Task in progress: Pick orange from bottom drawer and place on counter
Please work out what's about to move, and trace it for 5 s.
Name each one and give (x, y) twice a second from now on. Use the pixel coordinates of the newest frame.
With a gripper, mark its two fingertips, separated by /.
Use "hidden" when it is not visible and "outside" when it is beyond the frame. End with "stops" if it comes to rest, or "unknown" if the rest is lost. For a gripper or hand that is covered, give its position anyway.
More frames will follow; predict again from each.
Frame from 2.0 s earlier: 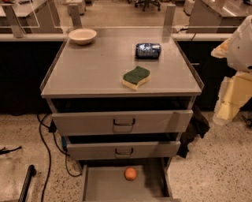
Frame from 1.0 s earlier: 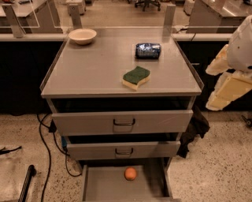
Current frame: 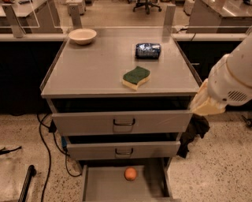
robot gripper with yellow fingers: (192, 112)/(191, 107) (178, 129)/(177, 124) (167, 147)/(166, 142) (165, 153)/(164, 149) (163, 159)/(162, 155) (160, 166)/(160, 162) (157, 174)/(156, 170) (156, 175)/(155, 171) (152, 178)/(152, 174) (147, 179)/(147, 176) (144, 181)/(144, 178)

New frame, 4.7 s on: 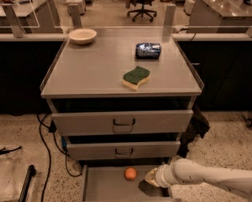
robot gripper with yellow fingers: (145, 180)/(145, 177) (143, 182)/(143, 179) (141, 183)/(141, 180) (140, 183)/(140, 180) (138, 181)/(138, 179) (136, 182)/(137, 177) (134, 184)/(137, 173) (131, 185)/(136, 169) (130, 185)/(135, 168) (128, 185)/(134, 166) (127, 186)/(132, 165)

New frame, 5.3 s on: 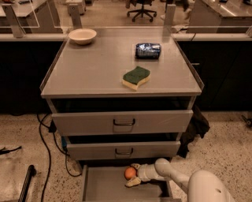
orange: (130, 174) (129, 175) (129, 176) (131, 176) (133, 177) (134, 176) (135, 176) (133, 174) (131, 171) (133, 166) (133, 165)
robot gripper with yellow fingers: (126, 186)/(131, 165) (125, 184)/(128, 167) (125, 183)/(128, 169) (127, 183)/(130, 169) (129, 185)/(133, 170) (130, 184)/(133, 168) (131, 185)/(134, 168) (129, 183)/(132, 165) (127, 182)/(129, 162) (128, 176)/(130, 156) (129, 176)/(131, 155)

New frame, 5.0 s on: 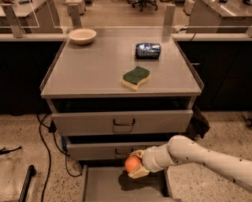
orange: (133, 165) (135, 155) (136, 146) (137, 138) (137, 129) (143, 112) (151, 92) (153, 76) (152, 67) (155, 67) (157, 67)
robot gripper with yellow fingers: (129, 176)/(131, 155) (131, 167)/(133, 144) (132, 159)/(134, 135) (132, 151)/(134, 126) (132, 143)/(134, 117) (137, 126)/(139, 100) (144, 105)/(147, 79) (146, 89)/(150, 64) (145, 80)/(150, 56) (147, 79)/(153, 57) (150, 77)/(156, 57)

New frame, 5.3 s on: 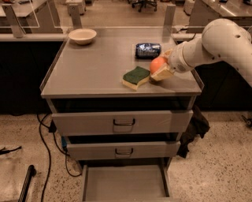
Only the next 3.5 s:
robot gripper with yellow fingers: (151, 77)/(158, 57) (151, 75)/(158, 56) (151, 74)/(158, 56) (151, 75)/(158, 56) (150, 77)/(158, 58) (151, 83)/(165, 48) (154, 83)/(170, 42) (157, 81)/(174, 40)

